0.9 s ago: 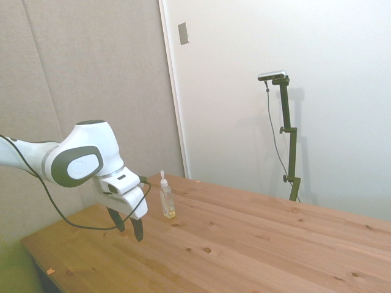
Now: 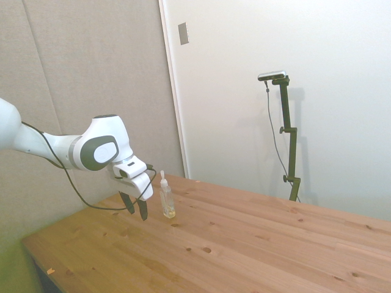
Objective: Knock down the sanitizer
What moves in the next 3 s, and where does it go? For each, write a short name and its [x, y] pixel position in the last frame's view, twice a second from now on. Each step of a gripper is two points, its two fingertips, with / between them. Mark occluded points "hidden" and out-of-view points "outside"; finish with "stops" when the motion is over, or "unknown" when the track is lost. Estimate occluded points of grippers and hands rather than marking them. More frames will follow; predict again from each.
clear sanitizer bottle: [167, 199] [167, 199] [167, 199] [177, 200] [186, 200] stops
gripper: [145, 217]/[132, 210] [151, 207]/[145, 204] [156, 201]/[155, 200] [169, 194]/[169, 194] [180, 186]/[180, 186] [178, 186]/[178, 186] [165, 188]/[165, 188]

